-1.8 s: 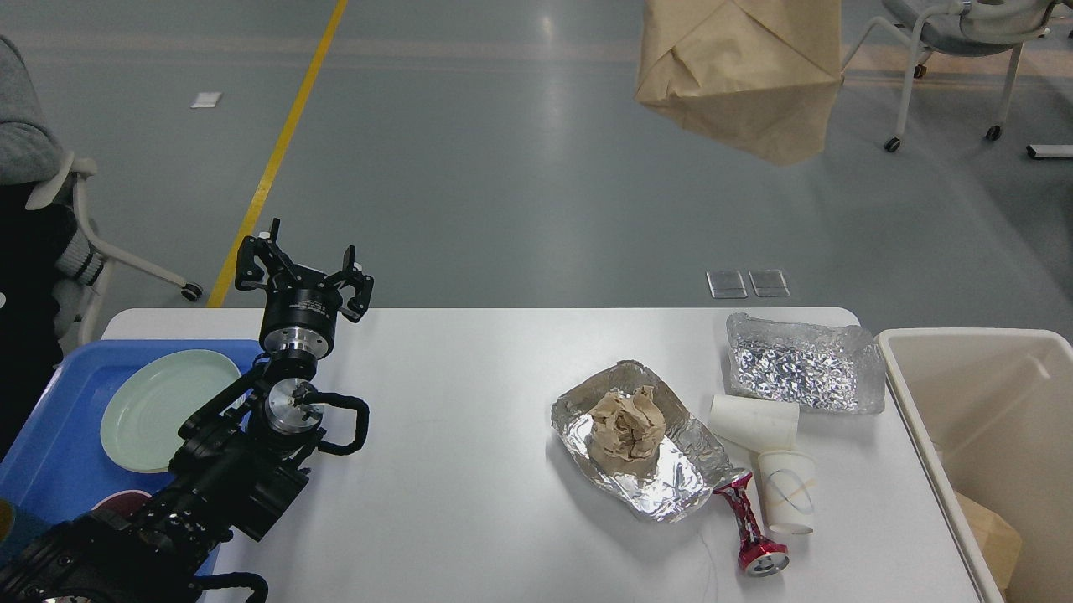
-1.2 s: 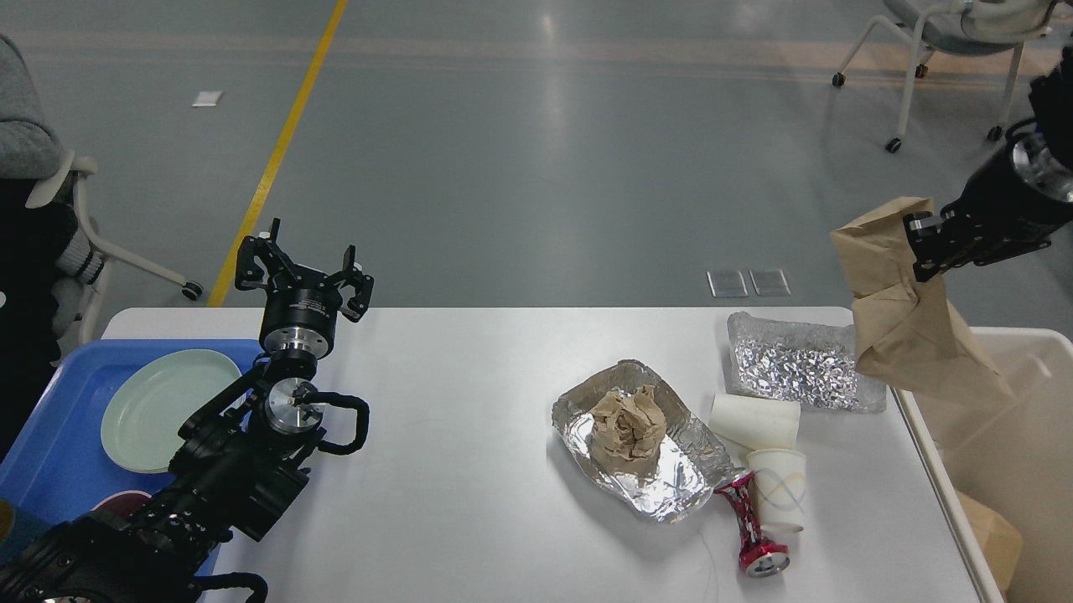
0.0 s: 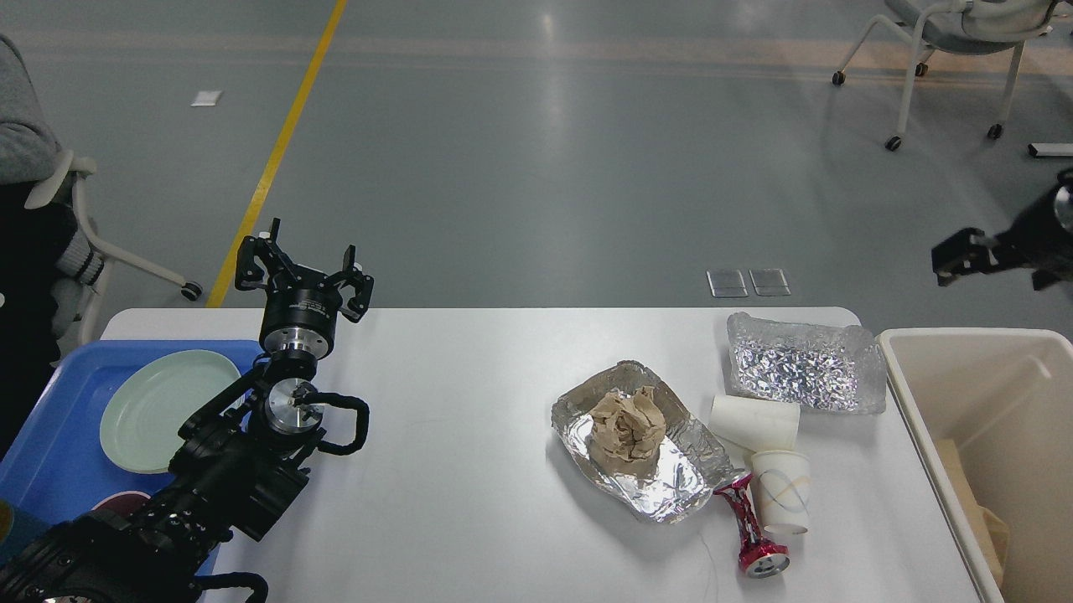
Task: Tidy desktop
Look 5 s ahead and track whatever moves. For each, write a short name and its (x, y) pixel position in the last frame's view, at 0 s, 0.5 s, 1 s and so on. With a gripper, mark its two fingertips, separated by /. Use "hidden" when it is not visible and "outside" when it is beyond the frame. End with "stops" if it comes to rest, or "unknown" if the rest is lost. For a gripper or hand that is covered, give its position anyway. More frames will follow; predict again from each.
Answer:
crinkled foil sheet: (805, 363) (805, 363) (805, 363) (805, 363) (805, 363) (805, 363) (805, 363) (798, 358) (745, 260) (670, 117) (717, 116)
robot's right gripper: (948, 279)/(1035, 282) (762, 120)/(844, 148) (732, 156)/(815, 178) (793, 286)/(862, 303) (837, 354)/(903, 371) (847, 385)/(913, 402) (859, 396)/(882, 403) (874, 400)/(874, 400) (828, 301)/(828, 301) (769, 130)/(769, 130) (742, 21)/(742, 21)

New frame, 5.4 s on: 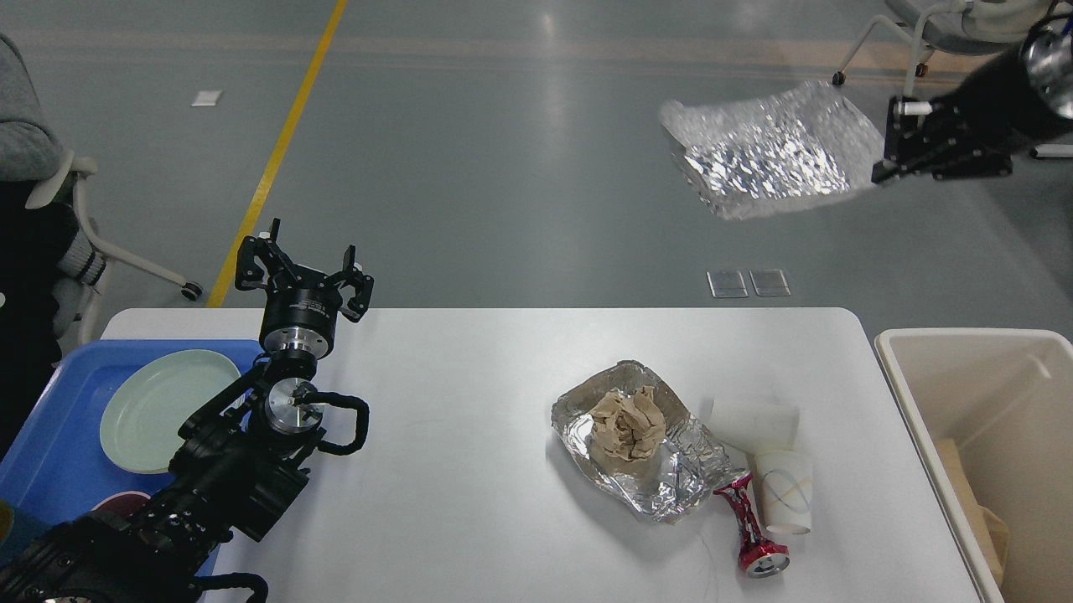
crinkled foil sheet: (775, 149) (924, 318) (1000, 426) (972, 481) stops
robot's right gripper: (869, 163)/(869, 163) (1052, 312)/(1057, 312) (1066, 334)/outside (960, 228)/(1047, 240) (764, 220)/(840, 247) (710, 339)/(800, 353) (693, 354)/(781, 363) (766, 351)/(841, 360) (799, 402)/(866, 418) (748, 410)/(794, 435) (769, 403)/(771, 404)

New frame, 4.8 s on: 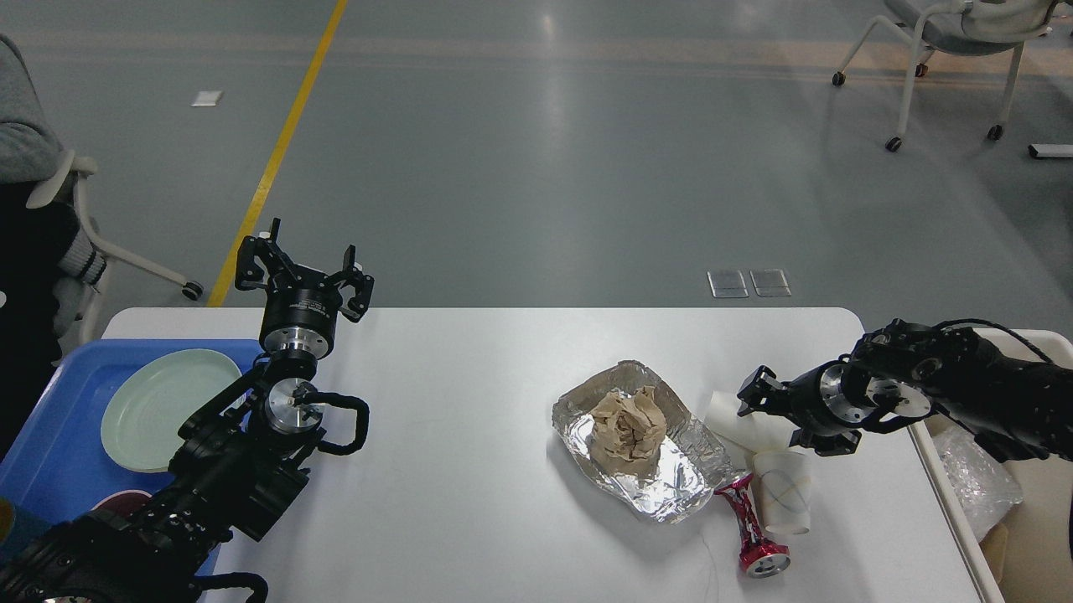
plain white paper cup: (749, 424) (746, 385) (742, 346) (767, 302) (757, 246) (881, 301) (992, 345) (943, 439) (934, 428) stops
robot's right gripper: (760, 416)/(769, 423) (754, 377)/(754, 377) (747, 330)/(747, 330) (774, 250)/(774, 250) (740, 175)/(740, 175) (859, 252)/(859, 252) (996, 319)/(1006, 323) (1011, 295)/outside (905, 295)/(986, 321) (751, 295)/(838, 313) (687, 330)/(780, 340)

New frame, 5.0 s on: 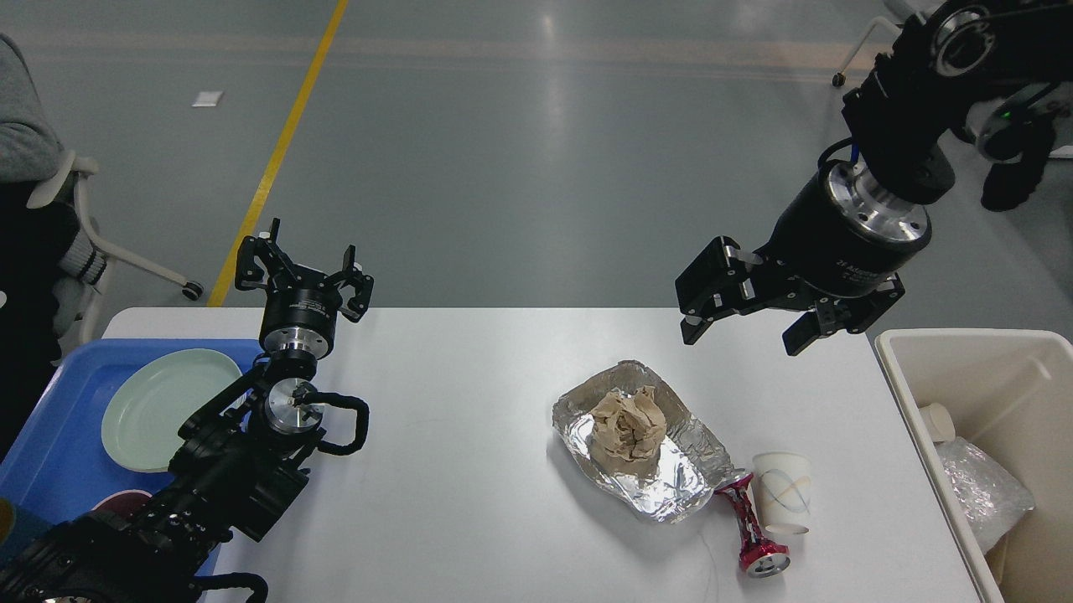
aluminium foil tray: (642, 442) (642, 442) (642, 442) (642, 442) (642, 442) (641, 442) (633, 443) (628, 432) (629, 390) (635, 323) (670, 234)
crumpled brown paper ball: (627, 425) (627, 425) (627, 425) (627, 425) (627, 425) (627, 426) (624, 426) (622, 415) (610, 370) (590, 299) (624, 211)
robot's right gripper: (690, 330)/(781, 341) (765, 380)/(848, 390) (702, 380)/(769, 389) (702, 400)/(764, 395) (679, 439)/(734, 426) (697, 435)/(734, 426) (686, 433)/(686, 433) (684, 425)/(684, 425) (697, 381)/(697, 381) (697, 279)/(697, 279) (721, 185)/(721, 185)

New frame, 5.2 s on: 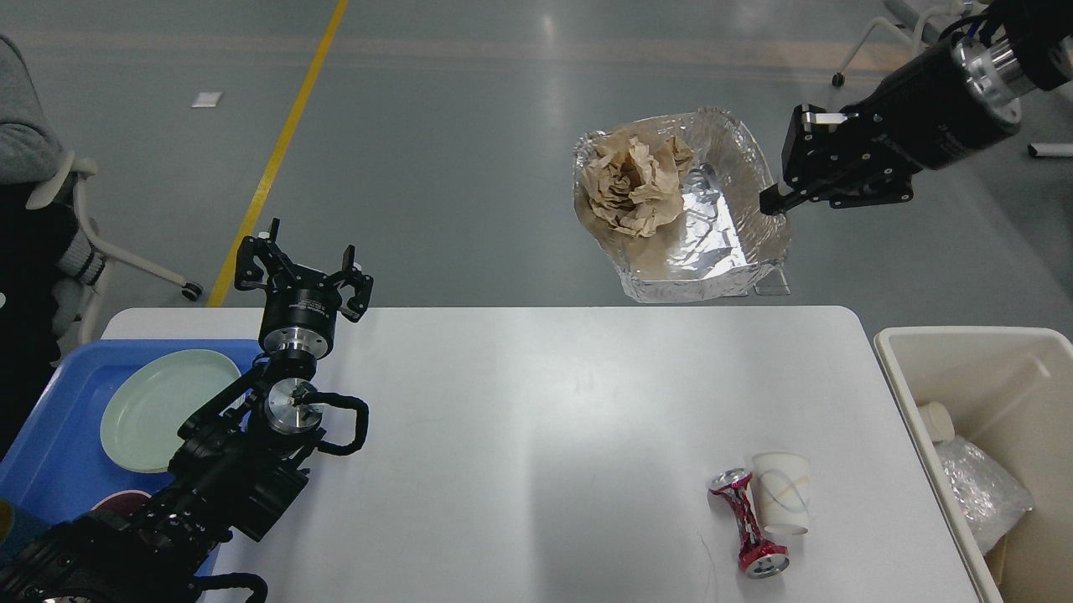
crinkled foil sheet: (981, 492) (981, 492) (981, 492) (989, 514) (996, 526) stops
aluminium foil tray: (681, 206) (861, 294) (995, 403) (1001, 484) (992, 512) stops
crumpled brown paper ball: (635, 183) (837, 267) (981, 379) (980, 454) (963, 480) stops
robot's right gripper: (760, 201)/(760, 201) (917, 289)/(917, 289) outside (1071, 391)/outside (866, 324)/(940, 357) (721, 270)/(806, 288) (691, 361)/(779, 364) (741, 470)/(820, 472) (735, 526)/(809, 529) (730, 540)/(801, 543) (730, 545)/(798, 546)

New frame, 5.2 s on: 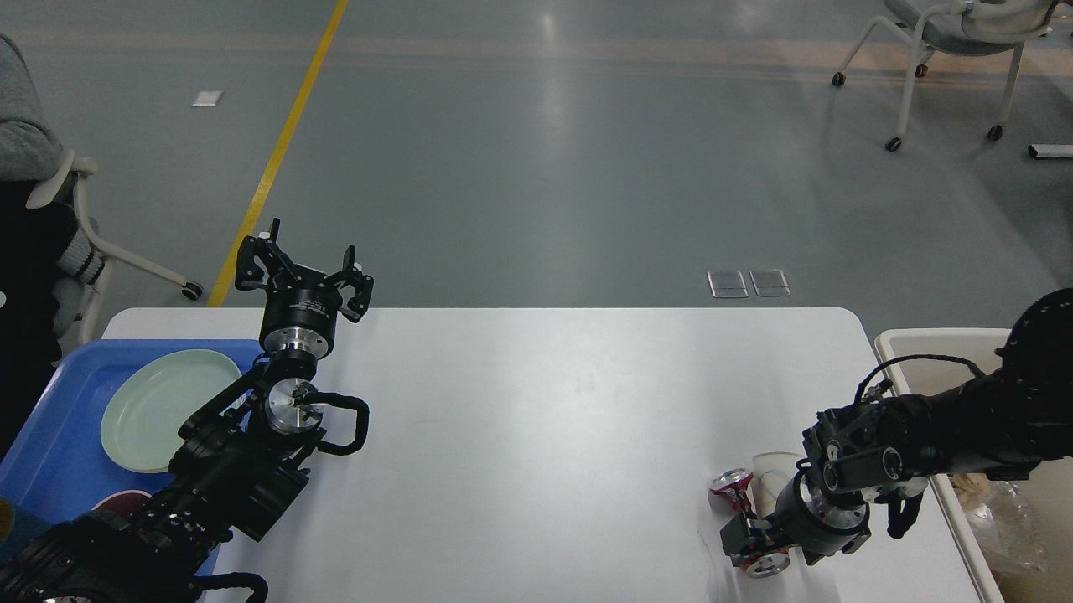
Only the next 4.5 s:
crushed red can: (749, 524) (751, 523) (755, 523) (758, 523) (759, 523) (762, 524) (763, 524) (766, 438) (753, 274) (769, 89)
robot's right gripper: (734, 550)/(800, 550) (748, 562)/(796, 562) (750, 559)/(798, 559) (753, 550)/(820, 549) (752, 540)/(806, 540) (760, 543)/(804, 543) (772, 544)/(788, 544) (784, 530)/(797, 530) (743, 319)/(757, 321) (733, 98)/(747, 102)

